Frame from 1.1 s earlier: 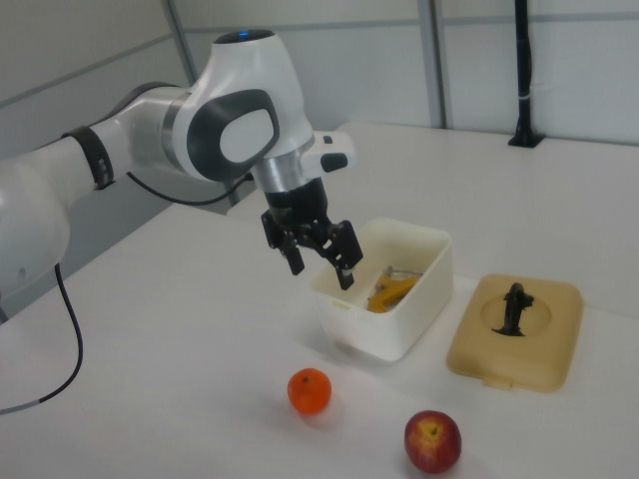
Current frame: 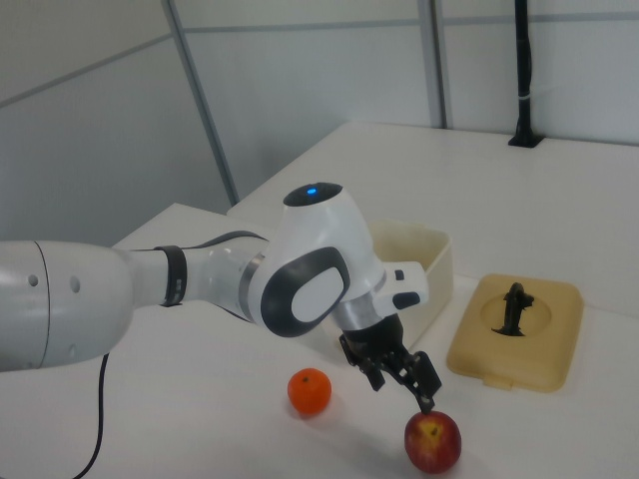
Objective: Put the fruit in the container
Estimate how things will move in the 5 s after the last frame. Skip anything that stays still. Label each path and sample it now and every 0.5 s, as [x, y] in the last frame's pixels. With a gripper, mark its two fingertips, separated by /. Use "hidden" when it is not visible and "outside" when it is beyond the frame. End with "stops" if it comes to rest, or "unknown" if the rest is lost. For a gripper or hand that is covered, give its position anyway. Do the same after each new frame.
red apple: [432, 441] [434, 442] [436, 443] [421, 396] [396, 313] [378, 283] [375, 292] [377, 303] [378, 311] stops
orange: [310, 391] [310, 391] [310, 391] [310, 391] [310, 391] [310, 391] [310, 391] [310, 391] [310, 386] [316, 349] [321, 312]
gripper: [426, 406]/[381, 386] [445, 431]/[399, 411] [455, 452]/[409, 431] [462, 431]/[419, 414] [424, 308]/[389, 284] [385, 282]/[359, 257] [378, 280]/[351, 257] [337, 301]/[305, 284] [325, 371]/[291, 359] [327, 394]/[294, 385] [327, 358]/[299, 350]

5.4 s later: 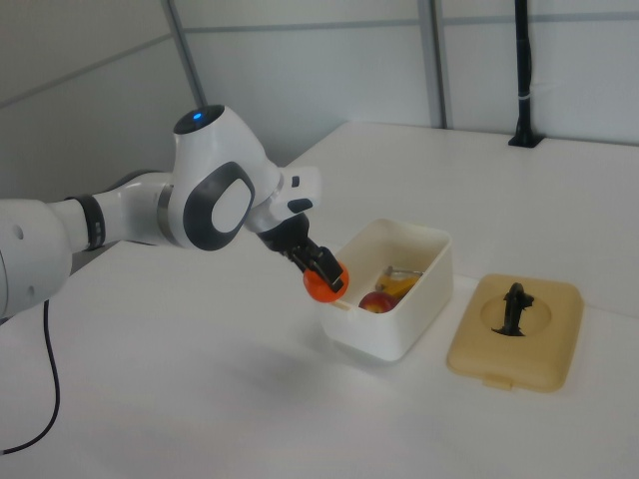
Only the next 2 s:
orange: [326, 280] [335, 292] [344, 304] [347, 309] [347, 309]
gripper: [337, 288]/[310, 273] [364, 283]/[341, 264] [366, 281]/[338, 257] [354, 300]/[320, 284] [341, 313]/[300, 301]

